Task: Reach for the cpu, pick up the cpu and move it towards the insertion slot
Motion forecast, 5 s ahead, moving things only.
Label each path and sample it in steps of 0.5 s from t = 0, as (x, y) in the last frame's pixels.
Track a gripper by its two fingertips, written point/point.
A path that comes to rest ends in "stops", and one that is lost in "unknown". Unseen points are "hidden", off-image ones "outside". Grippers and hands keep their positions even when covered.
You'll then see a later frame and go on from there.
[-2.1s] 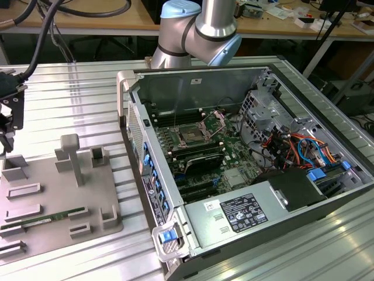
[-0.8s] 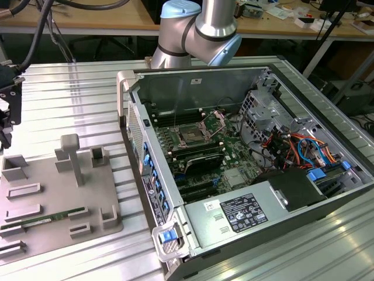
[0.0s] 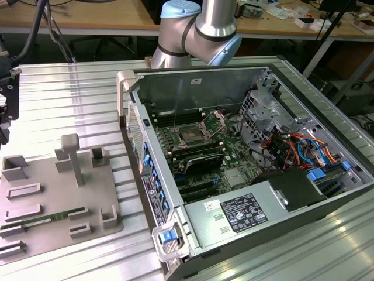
gripper: (9, 146)/outside (12, 146)/outside (16, 145)/outside (18, 145)/outside (20, 144)/outside (21, 144)/outside (21, 144)/outside (22, 144)/outside (24, 144)/outside (24, 142)/outside (24, 140)/outside

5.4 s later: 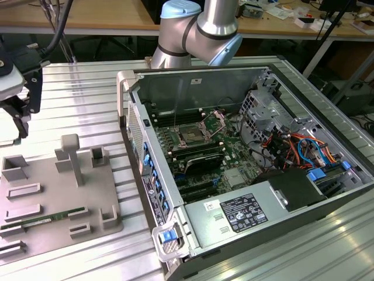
square silver CPU chip: (1, 135) (17, 132) (29, 131) (33, 130) (36, 129) (40, 129) (44, 129) (48, 128) (51, 128) (55, 127) (58, 126)
gripper: (28, 140)/outside (48, 137)/(13, 142) (52, 136)/(18, 142) (55, 136)/(21, 141) (59, 135)/(25, 140) (62, 134)/(29, 140) (65, 134)/(32, 139) (69, 133)/(36, 139) (72, 133)/(39, 138) (75, 132)/(43, 138) (78, 132)/(46, 137)

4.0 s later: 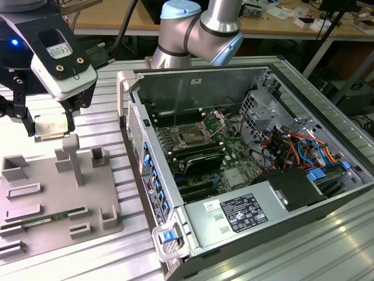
square silver CPU chip: (51, 128) (55, 127) (58, 126) (62, 126) (65, 125) (67, 125) (70, 124) (74, 124) (77, 123) (80, 123) (83, 122)
gripper: (72, 133)/(39, 138) (75, 132)/(43, 138) (78, 132)/(46, 137) (81, 132)/(50, 137) (84, 131)/(52, 136) (86, 131)/(54, 136) (89, 130)/(58, 135) (92, 130)/(61, 135) (95, 130)/(64, 134) (97, 129)/(67, 134) (100, 129)/(70, 134)

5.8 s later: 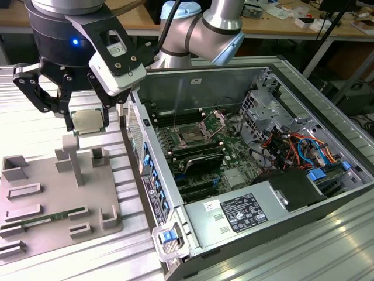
square silver CPU chip: (88, 122) (92, 121) (97, 121) (100, 120) (101, 120) (103, 120) (105, 119) (107, 119) (109, 119) (112, 119) (115, 118)
gripper: (105, 128)/(76, 133) (110, 127)/(80, 132) (113, 127)/(84, 131) (116, 126)/(87, 131) (117, 126)/(88, 131) (118, 126)/(90, 130) (121, 126)/(92, 130) (122, 125)/(94, 130) (124, 125)/(96, 130) (127, 125)/(99, 129) (130, 124)/(103, 128)

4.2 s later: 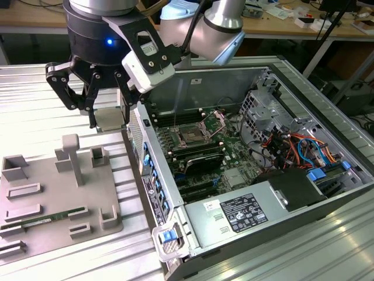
square silver CPU chip: (110, 119) (113, 118) (117, 118) (120, 118) (124, 117) (129, 117) (132, 116) (135, 116) (138, 115) (141, 114) (144, 114)
gripper: (125, 125)/(97, 129) (128, 124)/(101, 129) (132, 124)/(104, 128) (135, 123)/(108, 128) (138, 123)/(111, 127) (142, 122)/(115, 127) (145, 122)/(118, 126) (149, 121)/(123, 125) (151, 121)/(125, 125) (153, 121)/(128, 125) (155, 120)/(130, 124)

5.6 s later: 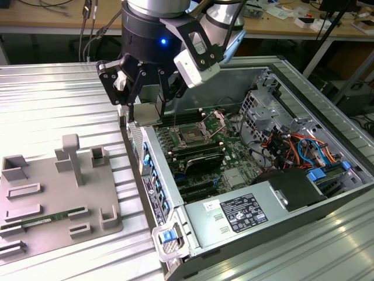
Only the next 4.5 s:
square silver CPU chip: (146, 114) (149, 114) (152, 113) (155, 113) (158, 112) (161, 112) (165, 112) (168, 111) (172, 111) (175, 110)
gripper: (157, 120)/(133, 124) (160, 120)/(135, 124) (163, 119)/(139, 123) (166, 119)/(142, 123) (169, 118)/(145, 122) (172, 118)/(148, 122) (174, 117)/(151, 121) (178, 117)/(154, 121) (181, 116)/(158, 120) (184, 116)/(162, 120)

